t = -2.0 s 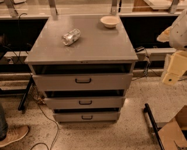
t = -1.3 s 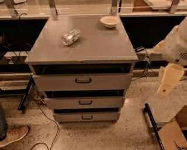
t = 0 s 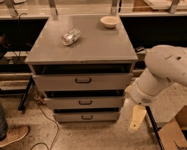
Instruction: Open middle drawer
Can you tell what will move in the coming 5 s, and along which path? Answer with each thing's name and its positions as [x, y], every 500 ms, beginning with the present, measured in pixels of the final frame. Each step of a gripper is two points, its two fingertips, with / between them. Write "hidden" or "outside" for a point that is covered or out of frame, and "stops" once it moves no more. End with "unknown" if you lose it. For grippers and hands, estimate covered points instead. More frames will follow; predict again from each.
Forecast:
robot gripper: [125, 91]/[132, 130] [116, 99]/[120, 133] [110, 101]/[114, 133] [110, 99]/[113, 129] [110, 97]/[113, 126] [110, 95]/[112, 123] [110, 94]/[111, 121] [109, 94]/[110, 120] [111, 94]/[111, 118] [113, 94]/[112, 117] [113, 94]/[111, 112]

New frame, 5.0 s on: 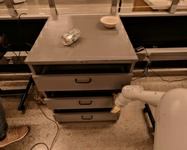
gray drawer with black handle: [85, 100] [85, 102] [85, 103] [85, 103] [84, 103] [85, 105] [85, 108] stops
robot gripper: [113, 94]/[111, 112] [113, 97]/[112, 108] [113, 98]/[113, 107] [113, 98]/[112, 108] [113, 99]/[112, 109] [114, 103]/[113, 113] [115, 106]/[113, 117] [115, 106]/[113, 117] [115, 103]/[115, 121] [113, 101]/[115, 127] [109, 103]/[115, 130]

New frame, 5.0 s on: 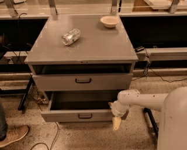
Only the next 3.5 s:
gray drawer with black handle: [85, 108] [85, 108] [85, 110] [85, 112] [85, 113] stops
robot gripper: [109, 103]/[115, 130] [107, 107]/[111, 129] [107, 112]/[109, 124] [109, 117]/[111, 127] [110, 118]/[111, 127] [111, 120]/[113, 129] stops

